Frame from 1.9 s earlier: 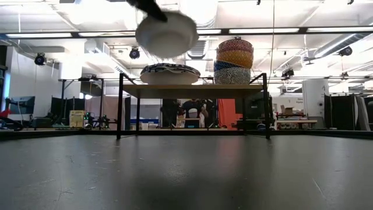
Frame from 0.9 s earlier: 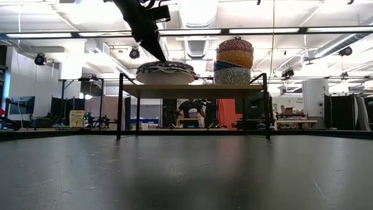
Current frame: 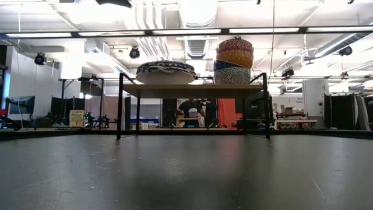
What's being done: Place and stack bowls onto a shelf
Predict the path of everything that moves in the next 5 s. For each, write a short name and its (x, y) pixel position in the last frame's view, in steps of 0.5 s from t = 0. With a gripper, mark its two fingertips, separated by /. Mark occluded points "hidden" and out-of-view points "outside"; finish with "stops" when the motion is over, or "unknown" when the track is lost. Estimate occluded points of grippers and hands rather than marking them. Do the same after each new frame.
robot's left gripper: (133, 11)/(134, 4) outside (97, 21)/(92, 9) (105, 38)/(101, 27) (105, 53)/(101, 42) (106, 60)/(102, 49) (109, 68)/(105, 60) (107, 81)/(104, 72) (106, 87)/(102, 79) (106, 87)/(102, 79) (105, 77)/(102, 68)
robot's right gripper: outside outside (271, 6)/(270, 16) (277, 32)/(275, 42) (280, 57)/(278, 67) (284, 68)/(282, 78) stops

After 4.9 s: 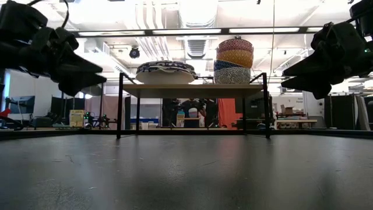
robot's left gripper: (105, 83)/(102, 74) (102, 54)/(97, 43) (99, 47)/(93, 34) stops
robot's right gripper: (285, 70)/(283, 80) (285, 55)/(283, 68) (288, 30)/(285, 46) (287, 38)/(290, 50) (294, 47)/(301, 56) (294, 51)/(301, 60) stops

